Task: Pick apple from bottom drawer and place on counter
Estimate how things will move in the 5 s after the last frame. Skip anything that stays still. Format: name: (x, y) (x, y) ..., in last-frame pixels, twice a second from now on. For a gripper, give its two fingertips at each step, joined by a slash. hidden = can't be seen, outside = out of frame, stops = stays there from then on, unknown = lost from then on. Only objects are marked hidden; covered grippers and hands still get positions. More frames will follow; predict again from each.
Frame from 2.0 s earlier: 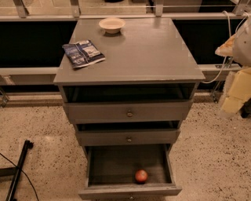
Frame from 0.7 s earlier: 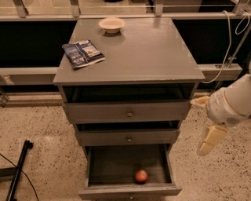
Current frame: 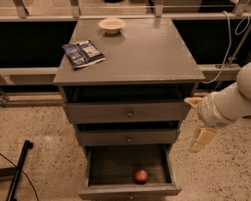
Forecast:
robot gripper with yellow fingers: (184, 100)/(192, 151) (177, 111)/(184, 160) (175, 113)/(183, 161) (170, 118)/(179, 164) (164, 130)/(168, 173) (161, 137)/(165, 178) (160, 139)/(164, 179) (159, 151)/(159, 187) (158, 158)/(155, 192) (150, 159)/(149, 186) (141, 160)/(140, 179)

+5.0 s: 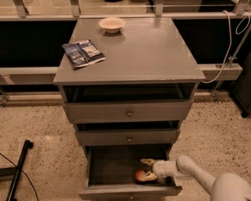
red apple: (141, 176) (141, 176) (141, 176) (141, 176) (141, 175) (139, 174) (136, 172) (136, 168) (136, 161) (138, 146) (139, 138)
robot gripper with yellow fingers: (141, 160)/(140, 179) (140, 161)/(140, 180) (141, 163)/(140, 182) (141, 164)/(140, 182) (141, 166)/(139, 181) (139, 166)/(137, 181) (136, 164)/(135, 179) (135, 160)/(135, 176) (135, 153)/(136, 170) (136, 136)/(139, 155) (136, 128)/(141, 147)

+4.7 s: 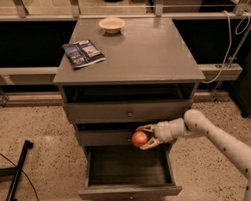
red apple: (139, 139) (140, 137) (138, 134) (130, 128) (126, 110) (125, 86) (126, 73) (130, 67) (139, 59) (151, 49) (162, 38)
robot gripper with yellow fingers: (136, 129)/(140, 148) (136, 127)/(141, 146) (134, 124)/(139, 143) (124, 118)/(134, 139) (119, 99)/(131, 122) (117, 73)/(129, 99) (119, 59)/(130, 87) (123, 53)/(133, 81) (133, 45)/(140, 73) (147, 36)/(150, 61) (160, 26)/(159, 50)

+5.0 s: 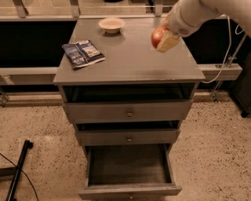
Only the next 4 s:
red apple: (162, 38) (164, 40) (166, 40) (165, 41) (162, 51) (161, 60) (160, 60) (163, 62) (163, 62)
robot gripper with yellow fingers: (160, 26)/(159, 50) (162, 30)/(160, 52) (162, 33)/(160, 49) (160, 36)/(158, 47) (157, 46)/(155, 57) (156, 55)/(154, 65) (156, 55)/(153, 65) (159, 56)/(153, 70) (163, 54)/(157, 69)

